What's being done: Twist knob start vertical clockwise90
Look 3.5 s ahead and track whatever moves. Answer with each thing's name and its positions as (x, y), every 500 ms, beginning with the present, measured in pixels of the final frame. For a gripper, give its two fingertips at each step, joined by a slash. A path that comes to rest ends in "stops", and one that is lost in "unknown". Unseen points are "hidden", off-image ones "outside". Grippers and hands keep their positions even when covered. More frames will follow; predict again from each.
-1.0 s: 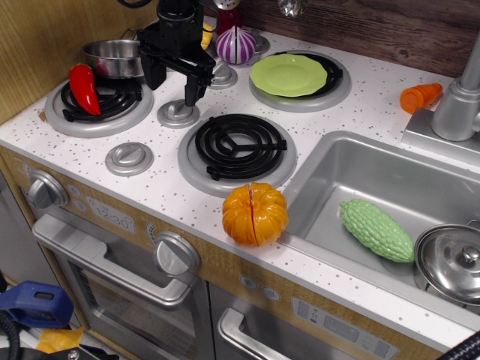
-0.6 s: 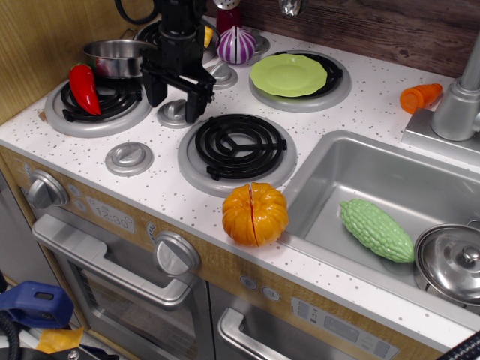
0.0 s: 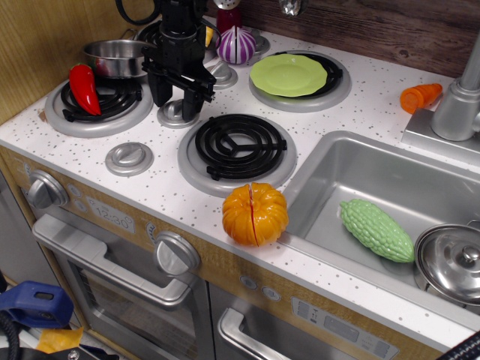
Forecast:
black robot gripper: (161, 106)/(187, 120) (168, 109)/(186, 117) (170, 107)/(182, 112) (171, 107)/(182, 112) (175, 106)/(181, 114) (180, 107)/(177, 115) (184, 108)/(175, 115) (185, 108)/(174, 115)

